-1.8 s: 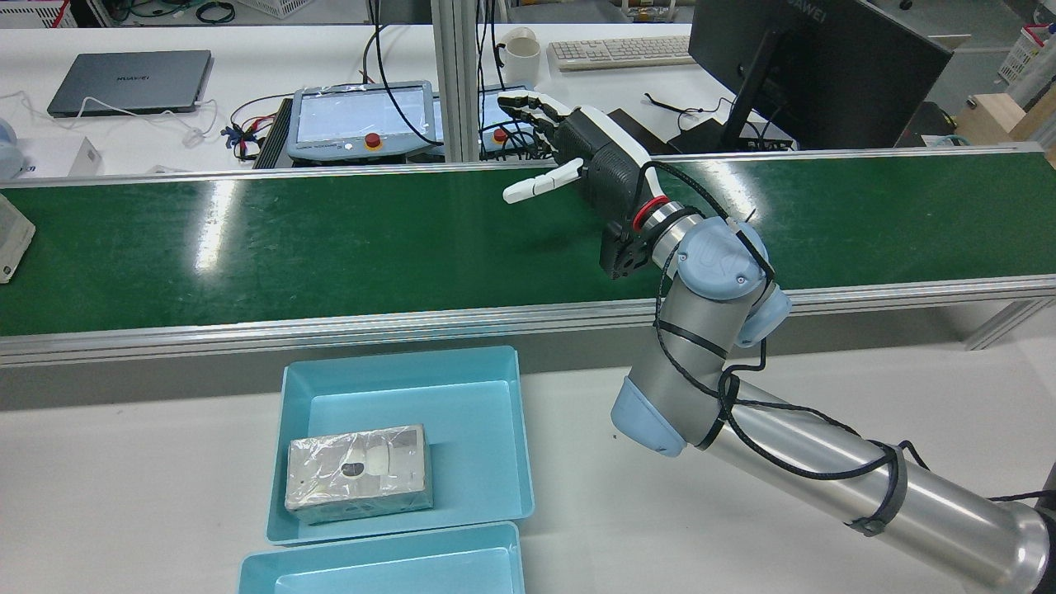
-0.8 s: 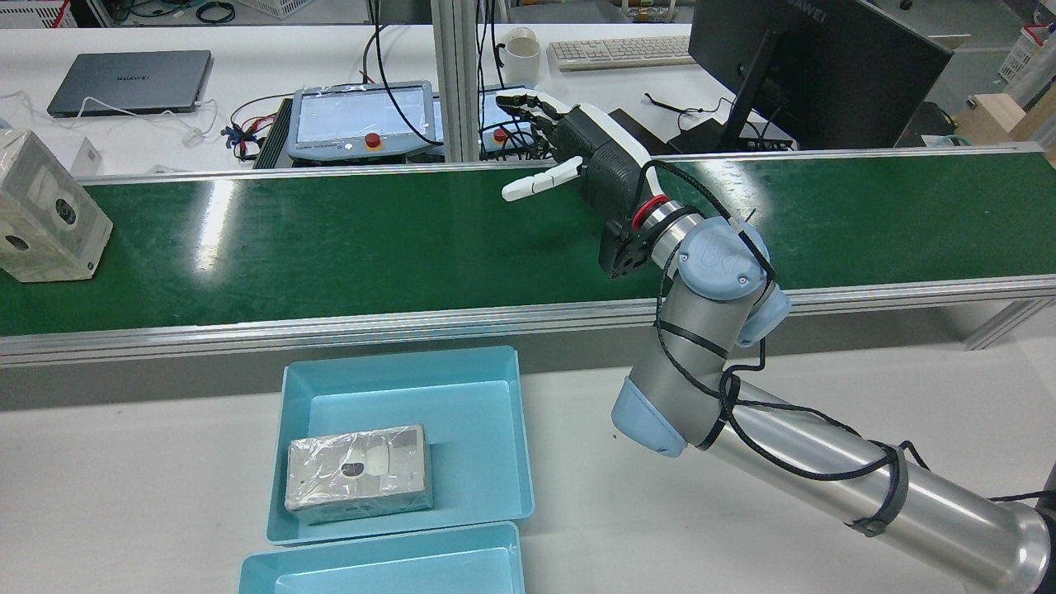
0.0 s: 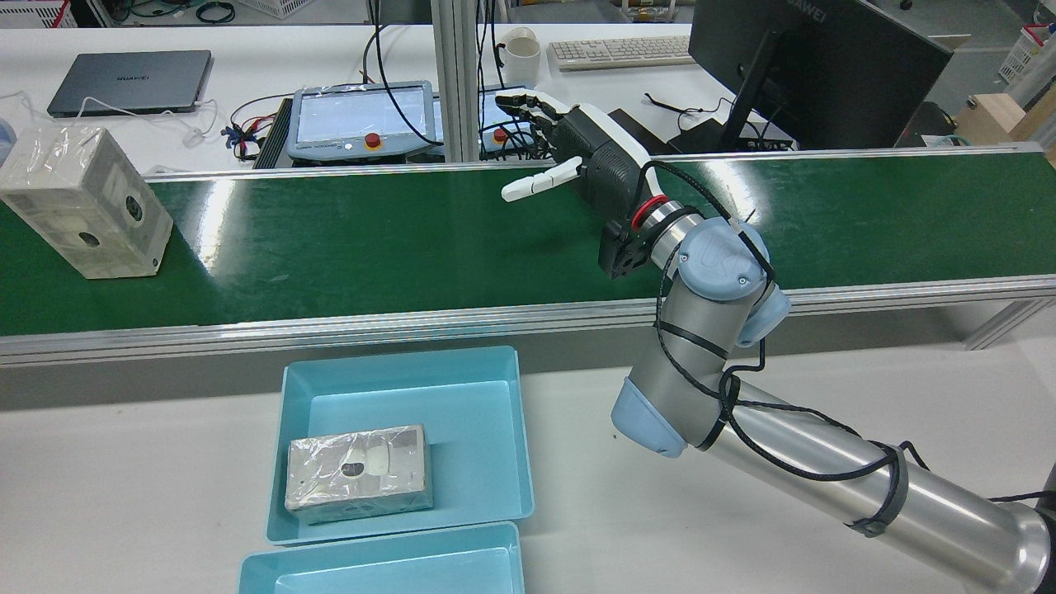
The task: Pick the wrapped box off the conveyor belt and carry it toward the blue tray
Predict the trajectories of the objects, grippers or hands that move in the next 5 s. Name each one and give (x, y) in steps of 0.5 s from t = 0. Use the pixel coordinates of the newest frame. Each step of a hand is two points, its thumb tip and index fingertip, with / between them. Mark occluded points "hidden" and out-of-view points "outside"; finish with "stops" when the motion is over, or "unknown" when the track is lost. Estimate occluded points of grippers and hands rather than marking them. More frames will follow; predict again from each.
plastic-wrapped white box: (89, 201) (133, 200) (176, 199) (220, 198) (263, 195) (306, 193) (347, 191) (388, 189) (427, 188) (459, 185) (491, 182)
white and black robot hand: (503, 195)/(498, 101) (501, 195)/(495, 102) (498, 195)/(491, 103) (496, 198)/(486, 104) (494, 198)/(485, 105) (492, 198)/(484, 107) (490, 201)/(482, 111) (486, 206)/(478, 118) (483, 211)/(476, 124) (483, 209)/(484, 126) (482, 206)/(491, 129)

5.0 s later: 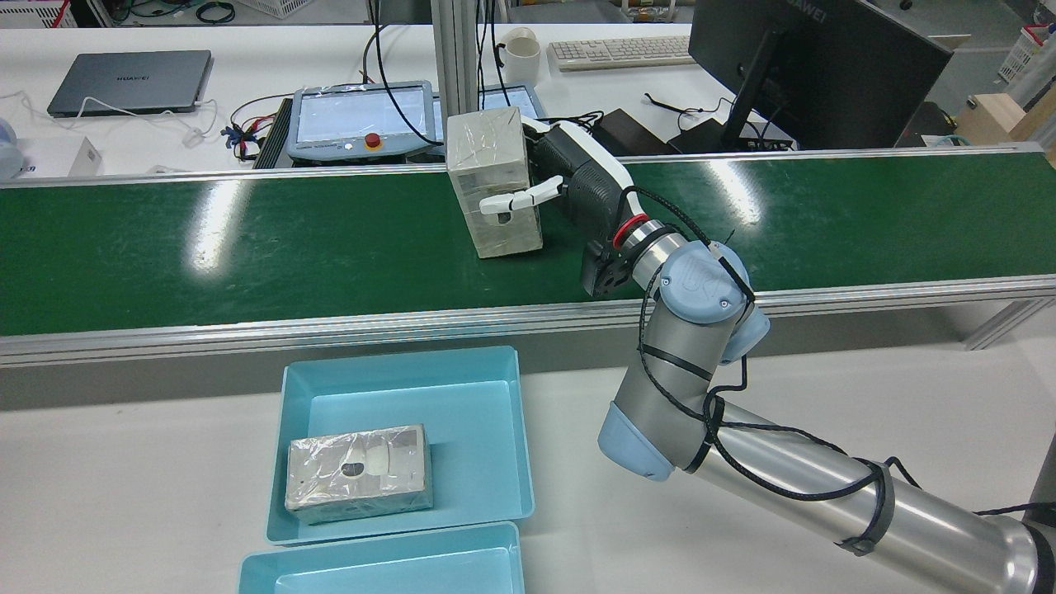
plastic-wrapped white box: (493, 182) (482, 195) (424, 248) (384, 309) (369, 326) (338, 378) (324, 392) stops
white and black robot hand: (482, 206)/(492, 129) (470, 212)/(480, 126) (415, 262)/(430, 155) (376, 322)/(392, 210) (369, 380)/(364, 245) (362, 381)/(347, 221) (369, 342)/(353, 192) (425, 278)/(406, 141) (495, 225)/(483, 95) (569, 193)/(565, 74) (591, 180)/(593, 72)

